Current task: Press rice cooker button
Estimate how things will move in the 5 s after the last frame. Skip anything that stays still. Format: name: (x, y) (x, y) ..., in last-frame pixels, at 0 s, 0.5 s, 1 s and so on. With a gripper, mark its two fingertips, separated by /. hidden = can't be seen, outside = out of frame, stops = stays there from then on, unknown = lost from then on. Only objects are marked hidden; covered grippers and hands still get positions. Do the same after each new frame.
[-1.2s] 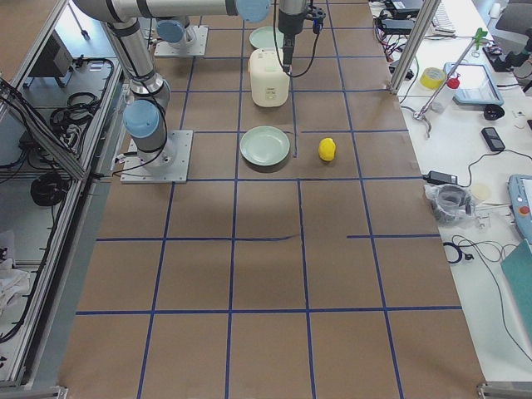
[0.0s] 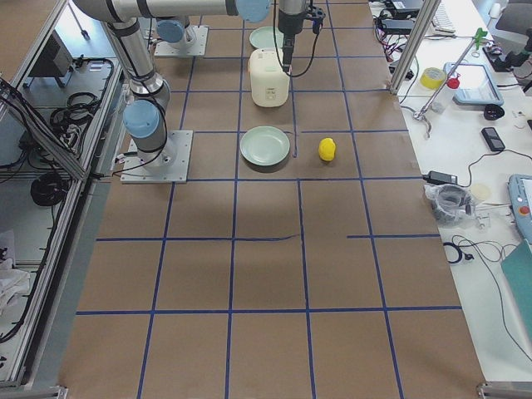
robot gripper: (286, 72)/(288, 72) (286, 71)/(287, 71) (285, 70)/(287, 70) (285, 70)/(287, 70) (281, 66)/(282, 66) (276, 62)/(277, 62) (272, 65)/(274, 65) stops

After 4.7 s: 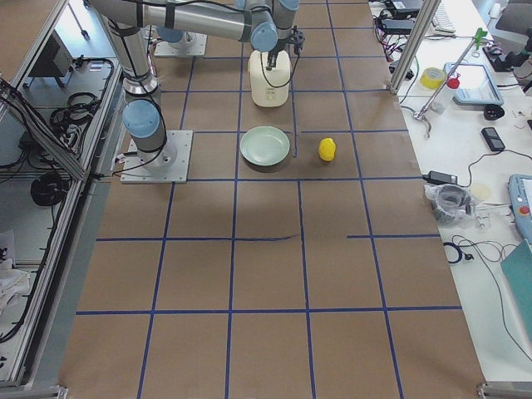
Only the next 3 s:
cream rice cooker: (269, 77) (269, 74) (269, 71) (269, 68) stops
robot gripper: (269, 70)/(270, 70) (274, 66)/(276, 66) (279, 63)/(281, 63) (285, 59)/(287, 59) (290, 66)/(291, 66) (294, 72)/(296, 72) (293, 74)/(295, 74)

